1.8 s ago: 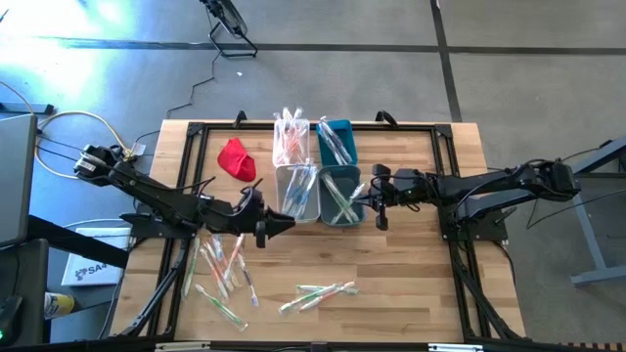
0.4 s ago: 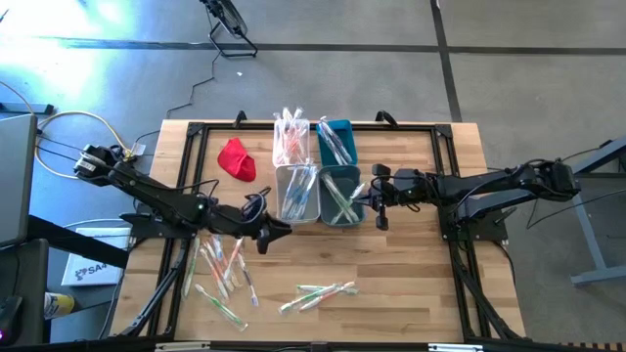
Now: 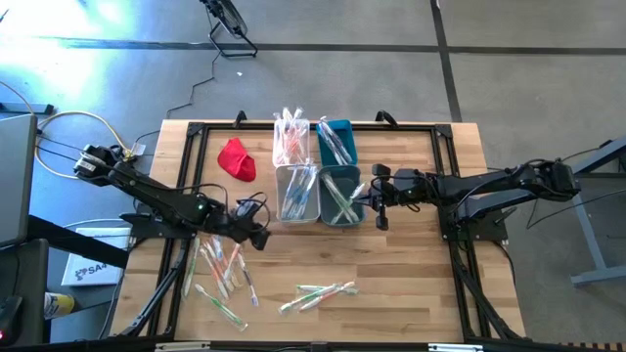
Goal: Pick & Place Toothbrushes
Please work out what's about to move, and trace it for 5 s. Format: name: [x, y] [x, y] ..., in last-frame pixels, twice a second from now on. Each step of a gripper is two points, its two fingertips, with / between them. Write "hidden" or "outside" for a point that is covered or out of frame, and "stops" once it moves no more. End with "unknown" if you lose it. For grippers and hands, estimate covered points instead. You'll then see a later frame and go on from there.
pink wrapped toothbrush: [234, 257] [234, 257] [234, 257] [233, 258] [233, 258] [231, 258] [228, 259] [226, 259] [239, 238] [252, 218] [261, 196]
blue wrapped toothbrush: [225, 261] [225, 261] [225, 261] [225, 261] [225, 261] [225, 261] [224, 261] [224, 261] [221, 250] [219, 238] [217, 229]
robot's left gripper: [267, 229]/[271, 232] [243, 229]/[248, 232] [234, 233]/[240, 236] [236, 233]/[242, 236] [238, 232]/[244, 235] [239, 233]/[244, 236] [240, 234]/[246, 237] [240, 235]/[241, 235] [243, 230]/[244, 231] [265, 210]/[265, 211] [269, 179]/[270, 180]

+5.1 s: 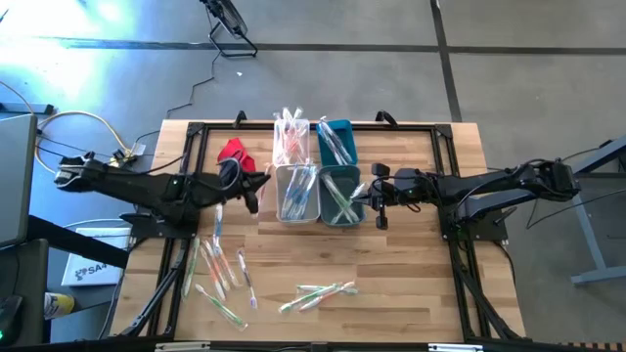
pink wrapped toothbrush: [262, 191] [268, 165] [280, 140] [286, 134] [290, 132] [292, 136] stops
robot's left gripper: [269, 174]/[270, 175] [273, 148]/[274, 149] [283, 123]/[284, 124] [292, 113]/[292, 113] [302, 111]/[302, 111] [301, 120]/[301, 120] [297, 119]/[303, 121] [296, 118]/[304, 121] [300, 121]/[307, 125] [298, 129]/[304, 136] [272, 144]/[277, 152]

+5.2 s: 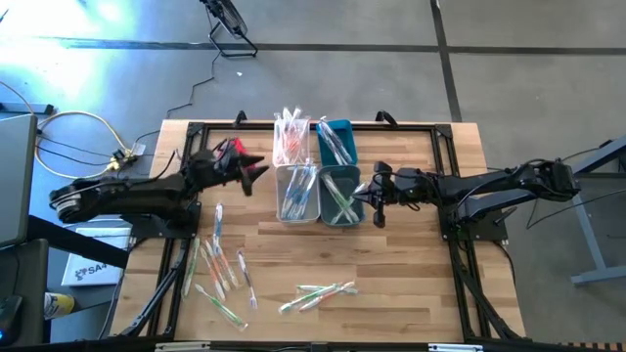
robot's left gripper: [265, 158]/[270, 166] [266, 184]/[266, 195] [260, 191]/[260, 202] [250, 185]/[251, 196] stops
robot's right gripper: [353, 195]/[353, 195] [351, 194]/[351, 194] [348, 199]/[348, 199] [342, 206]/[342, 206] [320, 224]/[320, 224] [334, 254]/[334, 254] [343, 258]/[344, 258] [345, 269]/[346, 261] [347, 284]/[348, 277] [349, 287]/[350, 280] [350, 287]/[352, 280]

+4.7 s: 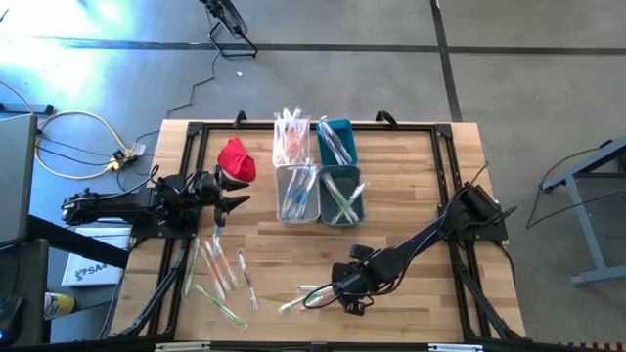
pink wrapped toothbrush: [327, 296] [328, 296] [326, 295] [321, 295] [320, 295] [320, 295] [320, 295] [320, 296] [320, 296] [319, 289] [318, 286]
green wrapped toothbrush: [309, 297] [310, 296] [308, 296] [306, 296] [305, 296] [305, 296] [305, 296] [306, 295] [306, 295] [307, 285] [307, 281]

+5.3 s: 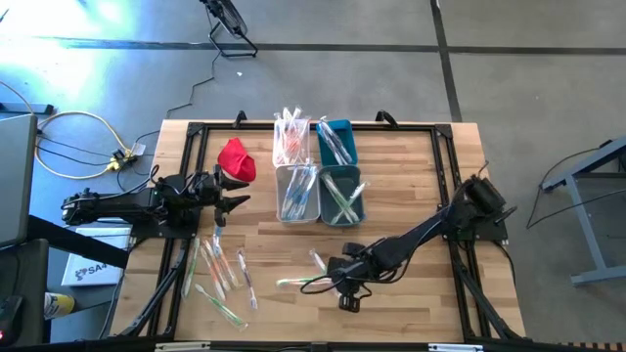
pink wrapped toothbrush: [318, 285] [312, 262] [305, 237] [299, 191] [290, 153] [281, 127] [274, 117] [280, 120] [285, 128] [286, 133] [285, 141]
robot's right gripper: [339, 284]/[339, 284] [330, 266]/[330, 266] [322, 245]/[322, 245] [305, 200]/[306, 200] [306, 156]/[306, 155] [299, 144]/[299, 144] [290, 139]/[290, 139] [299, 136]/[299, 136] [304, 143]/[305, 143] [305, 146]/[305, 146] [300, 147]/[304, 144]

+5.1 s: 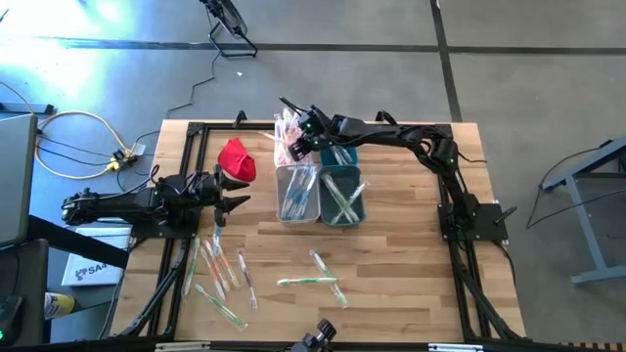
robot's left gripper: [249, 186]/[250, 197] [249, 186]/[250, 197] [249, 186]/[250, 197] [249, 186]/[250, 197] [249, 186]/[250, 197] [249, 186]/[250, 197] [250, 188]/[251, 199] [250, 189]/[251, 200] [249, 184]/[250, 196] [247, 181]/[248, 192] [238, 164]/[243, 168]
robot's right gripper: [299, 145]/[303, 143] [309, 147]/[310, 147] [305, 140]/[305, 140] [305, 164]/[305, 164] [312, 177]/[312, 177] [330, 177]/[330, 177] [347, 187]/[347, 187] [374, 186]/[374, 185] [395, 181]/[395, 180] [396, 184]/[396, 184] [392, 186]/[392, 185]

